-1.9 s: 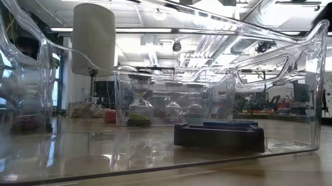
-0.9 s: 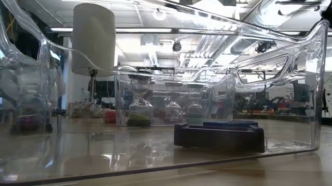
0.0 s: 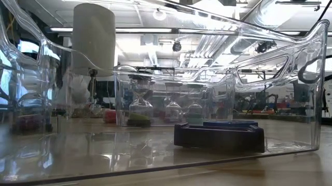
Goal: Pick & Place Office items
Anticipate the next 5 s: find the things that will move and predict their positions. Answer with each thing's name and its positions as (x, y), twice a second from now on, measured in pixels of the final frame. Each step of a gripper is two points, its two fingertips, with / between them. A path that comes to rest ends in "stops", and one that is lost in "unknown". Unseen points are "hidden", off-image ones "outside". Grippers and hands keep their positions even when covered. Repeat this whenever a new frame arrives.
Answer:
navy ink pad: hidden hidden hidden hidden hidden hidden (174, 42) (172, 81) (126, 121) (116, 129) (116, 129)
robot's right gripper: outside outside outside outside outside outside (156, 57)/(157, 60) (159, 92)/(160, 94) (150, 80)/(159, 94) outside/(165, 6) outside

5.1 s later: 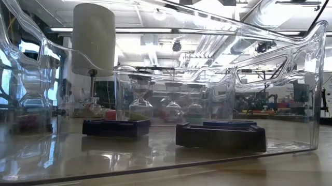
black hourglass with dark sand: (34, 96) (34, 96) (34, 96) (34, 96) (34, 96) (34, 96) (39, 95) (42, 95) (43, 95) (53, 72) (79, 19)
robot's left gripper: outside outside outside (44, 25)/outside (55, 39)/(15, 27) (55, 52)/(15, 48) (65, 61)/(32, 60) (64, 76)/(29, 78) (62, 79)/(34, 81) (60, 62)/(38, 62) (90, 13)/(74, 6)

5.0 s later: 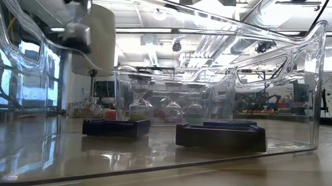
black hourglass with dark sand: (79, 19) (125, 25) (157, 23) (173, 63) (169, 85) (167, 94) stops
robot's left gripper: (90, 13)/(74, 6) (130, 23)/(123, 18) (159, 22)/(154, 14) (173, 57)/(169, 54) (170, 72)/(166, 70) (167, 83)/(164, 82) (167, 85)/(162, 84) (168, 85)/(163, 84) (169, 87)/(165, 86) (170, 90)/(164, 90) (169, 90)/(162, 90)

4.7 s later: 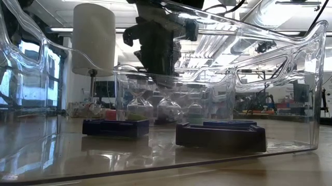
robot's left gripper: (169, 90)/(162, 90) (169, 90)/(162, 90) (169, 90)/(162, 90) (169, 90)/(162, 90) (169, 89)/(164, 91) (170, 87)/(164, 90) (170, 88)/(163, 90) (170, 88)/(162, 89) (170, 88)/(162, 89) (172, 84)/(164, 87) (178, 81)/(169, 85)

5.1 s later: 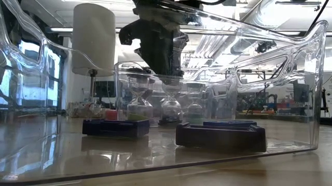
black hourglass with dark sand: (171, 97) (171, 97) (179, 94) (185, 92) (184, 92) (182, 93) (182, 93) stops
robot's left gripper: (177, 81)/(169, 85) (178, 81)/(169, 85) (182, 80)/(177, 83) (198, 73)/(197, 75) (195, 75)/(193, 76) (194, 75)/(193, 76) (193, 75)/(192, 76) (193, 75)/(192, 76) (193, 75)/(192, 76) (194, 74)/(192, 75) (191, 76)/(190, 76)

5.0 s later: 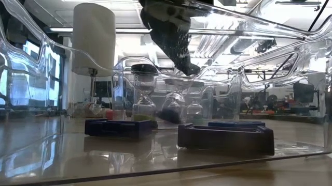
black hourglass with dark sand: (179, 94) (178, 94) (171, 97) stops
robot's left gripper: (191, 76)/(190, 76) (189, 76)/(188, 76) (190, 76)/(189, 76) (202, 69)/(203, 70) (208, 44)/(205, 47) outside outside outside outside outside (78, 25)/(54, 27)

